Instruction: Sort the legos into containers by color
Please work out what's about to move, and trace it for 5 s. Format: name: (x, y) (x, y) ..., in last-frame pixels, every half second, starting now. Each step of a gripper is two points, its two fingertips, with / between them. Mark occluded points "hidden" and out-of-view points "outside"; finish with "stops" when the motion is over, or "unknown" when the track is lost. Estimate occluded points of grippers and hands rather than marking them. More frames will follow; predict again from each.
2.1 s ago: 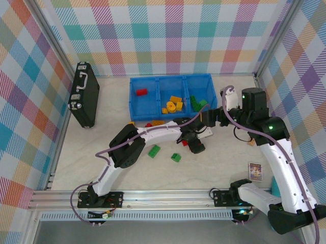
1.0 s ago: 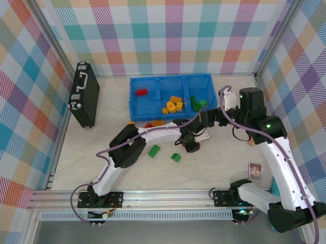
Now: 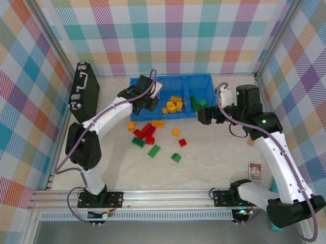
robot's left gripper: (149, 99)/(154, 102) (144, 104)/(148, 105) (139, 94)/(149, 98) (145, 105)/(161, 113) (167, 108)/(183, 117) (175, 84)/(190, 95) (171, 106)/(188, 117) (172, 133)/(188, 139) (176, 138)/(191, 140) (176, 141)/(189, 142) (178, 144)/(184, 144)
robot's right gripper: (198, 112)/(214, 107) (197, 112)/(213, 107) (197, 113)/(213, 108) (196, 114)/(212, 108) (198, 114)/(214, 109) (202, 112)/(220, 107) stops

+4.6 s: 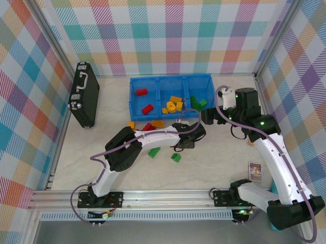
robot's left gripper: (176, 142)/(188, 142) (179, 144)/(183, 144) (169, 134)/(174, 134) (142, 104)/(147, 103) (145, 94)/(149, 93) (142, 90)/(151, 89) (130, 105)/(140, 105) (141, 128)/(150, 129) (145, 134)/(155, 135) (145, 136)/(155, 137) (146, 138)/(154, 139)

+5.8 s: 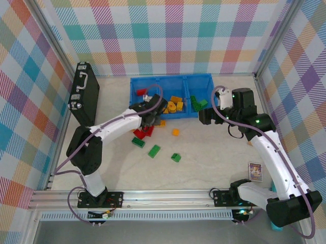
robot's left gripper: (146, 118)/(153, 118) (140, 101)/(148, 100) (142, 99)/(152, 98) (129, 86)/(142, 85) (108, 102)/(123, 102) (108, 112)/(124, 115) (107, 114)/(124, 117) stops
robot's right gripper: (201, 113)/(218, 109) (201, 114)/(218, 109) (200, 117)/(217, 113) (185, 136)/(200, 132) (173, 133)/(189, 132) (165, 132)/(182, 132) (168, 133)/(179, 133) (172, 132)/(177, 131) (171, 111)/(176, 110) (171, 95)/(177, 94) (164, 95)/(170, 94)

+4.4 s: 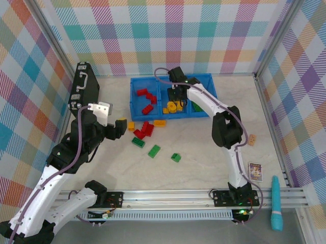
robot's left gripper: (106, 114)/(123, 119) (106, 114)/(124, 119) (107, 114)/(125, 119) (108, 114)/(125, 119) (110, 115)/(127, 120) (112, 116)/(129, 121) stops
robot's right gripper: (172, 97)/(177, 96) (165, 94)/(170, 93) (164, 95)/(171, 94) (172, 105)/(182, 102) (172, 141)/(185, 141) (173, 149)/(189, 155) (170, 154)/(185, 162) (170, 156)/(181, 161) (173, 158)/(180, 160) (179, 141)/(185, 141) (198, 106)/(205, 106)

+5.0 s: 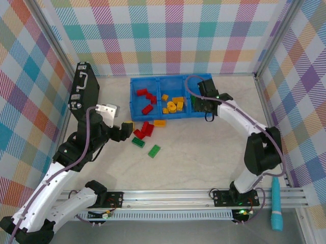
long green brick: (154, 151) (154, 151) (154, 151) (154, 151) (154, 151) (154, 151) (154, 151) (156, 152) (163, 154) (167, 155) hidden
robot's left gripper: (113, 117)/(130, 122) (114, 116)/(131, 122) (113, 114)/(131, 120) (114, 114)/(131, 120) (110, 114)/(128, 119) (106, 114)/(125, 119) (104, 114)/(124, 120) (104, 114)/(124, 120) (104, 114)/(124, 120) (106, 114)/(125, 120) (109, 114)/(128, 119)
robot's right gripper: (198, 105)/(205, 106) (195, 85)/(202, 86) (195, 84)/(203, 84) (198, 85)/(210, 85) (183, 110)/(197, 115) (154, 138)/(169, 142) (152, 142)/(166, 147) (148, 148)/(161, 151) (154, 152)/(160, 153) (174, 147)/(180, 145) (201, 116)/(207, 114)

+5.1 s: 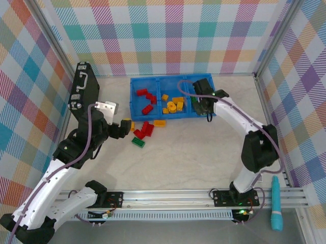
dark green brick: (138, 142) (138, 142) (138, 142) (138, 142) (138, 142) (138, 142) (138, 142) (136, 142) (144, 139) (158, 135) (182, 118)
robot's right gripper: (200, 110)/(206, 108) (200, 95)/(205, 94) (197, 92)/(205, 90) (187, 93)/(198, 89) (149, 131)/(156, 123) (137, 147)/(144, 139) (136, 149)/(142, 140) (136, 149)/(143, 141) (135, 147)/(140, 142) (155, 149)/(159, 145) (180, 124)/(186, 122)

